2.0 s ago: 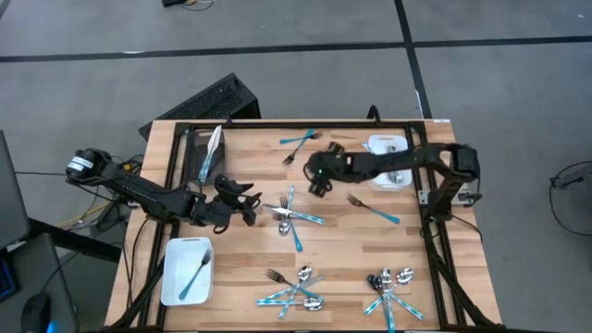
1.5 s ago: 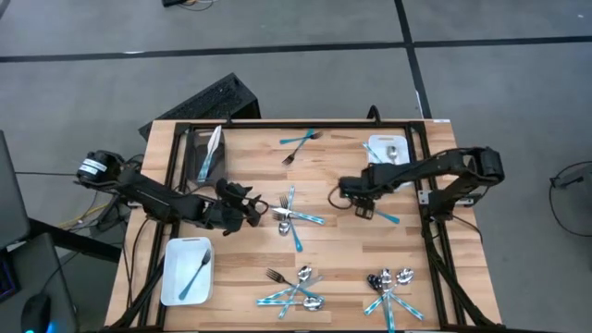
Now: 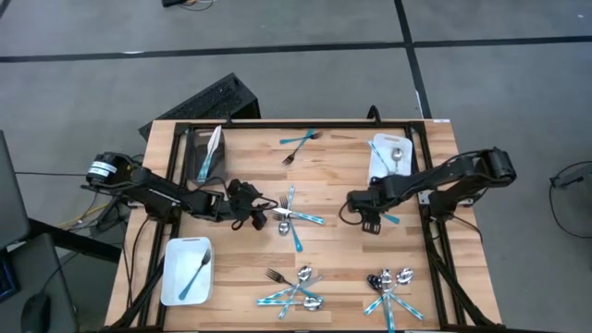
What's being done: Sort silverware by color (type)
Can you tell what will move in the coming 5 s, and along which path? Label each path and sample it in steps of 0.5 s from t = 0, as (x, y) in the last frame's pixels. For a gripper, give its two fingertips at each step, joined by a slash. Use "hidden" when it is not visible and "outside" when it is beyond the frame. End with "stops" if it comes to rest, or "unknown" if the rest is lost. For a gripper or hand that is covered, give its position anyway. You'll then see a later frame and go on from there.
fork with teal handle: (373, 209) (373, 209) (350, 214) (295, 201) (286, 209) (274, 217) (246, 228) (217, 253) (207, 258) (205, 257) (202, 259)
white plastic tray: (187, 271) (187, 271) (187, 271) (187, 271) (187, 271) (187, 271) (187, 271) (187, 271) (187, 271) (190, 267) (194, 260)
robot's left gripper: (263, 195)/(269, 203) (259, 197)/(265, 204) (271, 200)/(276, 208) (283, 199)/(286, 210) (287, 209)/(288, 217) (285, 218)/(285, 219) (244, 231)/(244, 231) (211, 266)/(211, 267) (204, 265)/(204, 265) (202, 265)/(202, 267) (204, 255)/(205, 261)
robot's right gripper: (368, 216)/(371, 202) (365, 216)/(367, 207) (341, 212)/(342, 211) (293, 200)/(293, 198) (281, 216)/(281, 214) (282, 224)/(282, 219) (297, 227)/(297, 216) (298, 225)/(299, 214) stops

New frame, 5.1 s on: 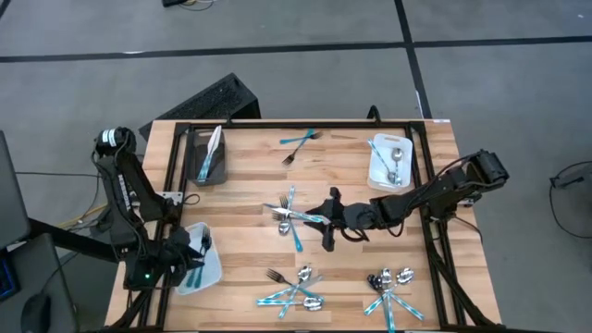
knife with blue patterned handle: (294, 214) (294, 214) (294, 214) (294, 214) (294, 214) (294, 214) (294, 214) (294, 214) (294, 214) (302, 206) (306, 192)
spoon with blue patterned handle: (288, 212) (288, 212) (288, 212) (288, 212) (288, 212) (288, 212) (288, 212) (288, 212) (288, 212) (288, 208) (288, 234)
fork with teal handle: (297, 217) (297, 217) (297, 217) (297, 217) (297, 217) (297, 217) (297, 217) (297, 217) (297, 217) (304, 210) (308, 207)
robot's left gripper: (204, 256)/(205, 263) (228, 249)/(229, 257) (231, 274)/(233, 281) (235, 264)/(237, 273) (268, 225)/(271, 233) (265, 198)/(268, 207) (254, 178)/(259, 186) (259, 175)/(263, 182) (254, 182)/(258, 189) (253, 182)/(258, 188) (263, 184)/(267, 190)
robot's right gripper: (303, 223)/(305, 213) (324, 212)/(328, 203) (325, 214)/(329, 205) (335, 222)/(339, 214) (376, 243)/(382, 236) (398, 246)/(405, 240) (396, 239)/(404, 234) (338, 223)/(344, 216) (309, 223)/(312, 215) (316, 218)/(317, 214) (324, 214)/(326, 210)

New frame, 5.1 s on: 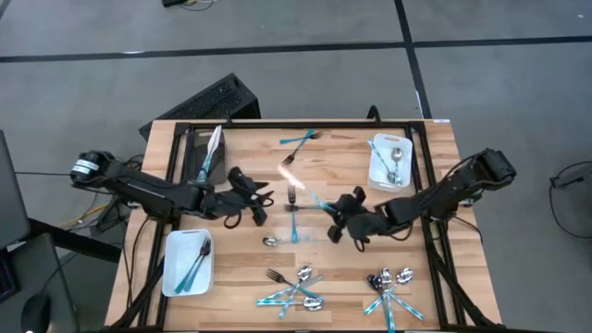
knife with blue patterned handle: (307, 190) (303, 190) (299, 191) (280, 185) (237, 168) (213, 157) (216, 158) stops
spoon with blue patterned handle: (288, 240) (287, 247) (287, 253) (287, 257) (287, 257) (287, 257) (287, 257) (287, 257) (287, 257) (292, 251) (324, 205)
robot's left gripper: (269, 184)/(273, 190) (298, 186)/(302, 194) (300, 179)/(303, 186) (298, 184)/(298, 185) (227, 149)/(228, 150) (210, 144)/(211, 145) (203, 143)/(211, 147) (250, 166)/(255, 175) (253, 180)/(258, 190) (251, 177)/(256, 187) (260, 177)/(265, 186)
robot's right gripper: (323, 207)/(325, 204) (314, 203)/(317, 200) (304, 204)/(307, 201) (304, 205)/(313, 197) (310, 203)/(323, 191) (307, 207)/(318, 195) (307, 211)/(318, 198) (307, 238)/(314, 224) (288, 262)/(290, 245) (294, 255)/(294, 251) (318, 211)/(319, 210)

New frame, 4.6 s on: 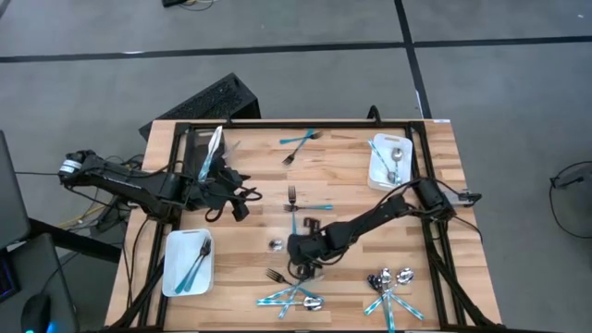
spoon with blue patterned handle: (294, 249) (332, 194) (374, 160) (385, 163) stops
fork with teal handle: (308, 207) (308, 207) (308, 207) (308, 207) (308, 207) (308, 207) (310, 207) (318, 208) (326, 209) (337, 210) (358, 215)
fork with teal handle: (293, 214) (293, 212) (293, 212) (293, 212) (293, 212) (293, 212) (294, 212) (300, 210) (306, 209) (315, 208) (334, 205)
robot's left gripper: (251, 177)/(256, 187) (259, 176)/(265, 185) (269, 173)/(274, 181) (274, 174)/(279, 181) stops
robot's right gripper: (297, 248)/(297, 246) (328, 200)/(328, 198) (375, 162)/(376, 162) (391, 157)/(394, 155) (361, 169)/(370, 161) (328, 191)/(333, 181) (311, 204)/(314, 193) (305, 214)/(307, 203) (308, 207)/(308, 206) (332, 211)/(333, 211) (358, 212)/(358, 211)

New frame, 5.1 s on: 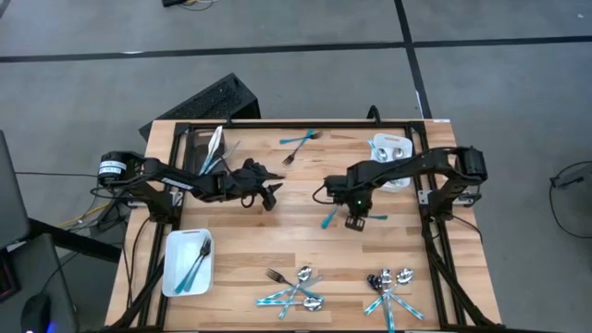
fork with teal handle: (363, 216) (340, 206) (317, 196) (302, 190) (300, 190) (273, 200) (212, 226) (205, 243) (201, 257) (203, 265) (203, 265)
robot's left gripper: (278, 176)/(282, 184) (279, 180)/(284, 188) (284, 177)/(288, 185) (282, 172)/(288, 179) (285, 169)/(287, 172) (271, 177)/(271, 177) (216, 212)/(216, 212) (199, 237)/(199, 237) (198, 236)/(199, 238) (217, 220)/(219, 230) (253, 199)/(255, 209)
robot's right gripper: (359, 217)/(359, 217) (302, 197)/(302, 196) (290, 184)/(290, 183) (294, 180)/(295, 180) (295, 181)/(295, 180) (296, 192)/(299, 186) (300, 194)/(304, 187) (306, 203)/(309, 196) (316, 199)/(320, 193) (332, 207)/(332, 200) (342, 204)/(341, 198)

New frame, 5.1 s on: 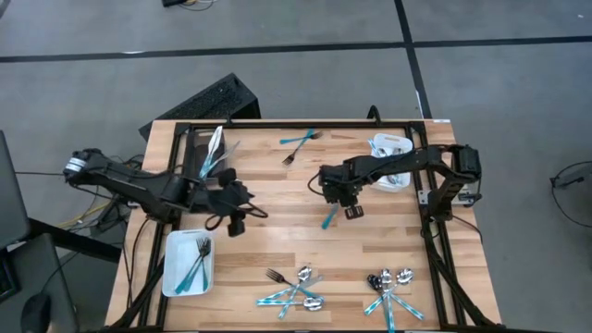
fork with teal handle: (338, 204) (333, 204) (329, 203) (326, 202) (324, 202) (321, 202) (320, 202) (319, 203) (315, 201) (308, 195) (305, 195)
robot's left gripper: (254, 197)/(256, 208) (267, 198)/(269, 208) (266, 198)/(269, 208) (267, 197)/(269, 207) (268, 194)/(271, 205) (271, 193)/(274, 203) (271, 192)/(274, 202) (270, 194)/(272, 203) (272, 195)/(275, 204) (282, 189)/(285, 199) (291, 194)/(293, 204)
robot's right gripper: (342, 203)/(341, 198) (339, 206)/(337, 200) (328, 202)/(327, 198) (332, 200)/(330, 196) (332, 199)/(330, 195) (328, 202)/(326, 198) (329, 206)/(329, 206) (328, 213)/(325, 205) (325, 210)/(325, 210) (308, 192)/(308, 191) (306, 197)/(306, 196)

